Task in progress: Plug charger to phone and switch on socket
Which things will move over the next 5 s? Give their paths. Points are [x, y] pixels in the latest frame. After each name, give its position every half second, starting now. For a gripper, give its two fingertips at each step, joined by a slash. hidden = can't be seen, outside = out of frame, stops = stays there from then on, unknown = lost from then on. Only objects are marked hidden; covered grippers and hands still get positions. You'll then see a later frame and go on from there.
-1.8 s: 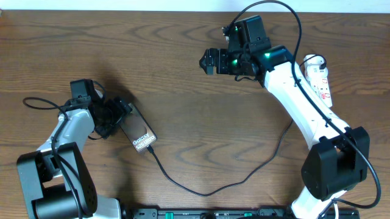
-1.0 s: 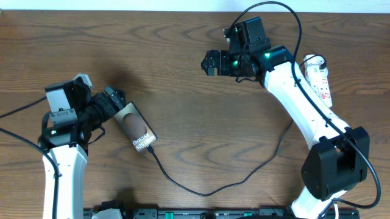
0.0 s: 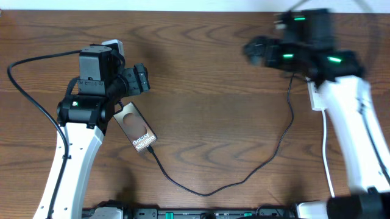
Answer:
robot's right gripper: [251, 48]/[278, 54] [323, 65]/[349, 71] [316, 74]/[340, 75] [312, 78]/[335, 80] [315, 74]/[338, 78] [307, 77]/[327, 82] [307, 74]/[326, 79] [306, 75]/[324, 79] stops

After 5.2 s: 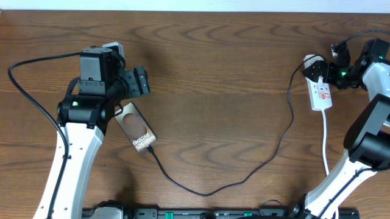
robot's right gripper: [304, 73]/[324, 78] [306, 77]/[327, 82] [305, 75]/[325, 79] [304, 75]/[324, 80] [304, 74]/[324, 79] [303, 73]/[323, 79] [302, 74]/[322, 79] [307, 77]/[326, 85] [329, 75]/[353, 87] [344, 64]/[375, 75] [344, 64]/[375, 75]

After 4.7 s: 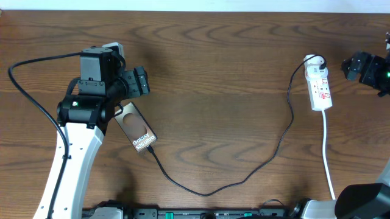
robot's left gripper: [119, 79]/[147, 74] [119, 79]/[147, 74] [114, 82]/[143, 77] [99, 93]/[130, 90] [94, 111]/[125, 111] [102, 126]/[130, 123] stops
robot's right gripper: [344, 64]/[375, 75] [344, 64]/[375, 75] [344, 65]/[375, 75] [344, 65]/[375, 76] [344, 65]/[375, 76] [344, 65]/[375, 76] [344, 65]/[375, 76] [344, 65]/[375, 76] [344, 65]/[375, 76] [339, 51]/[373, 58] [284, 73]/[317, 66]

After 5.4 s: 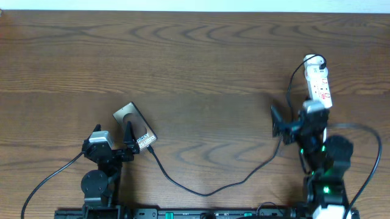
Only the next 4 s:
robot's right gripper: [272, 107]/[304, 99] [269, 130]/[301, 121] stops

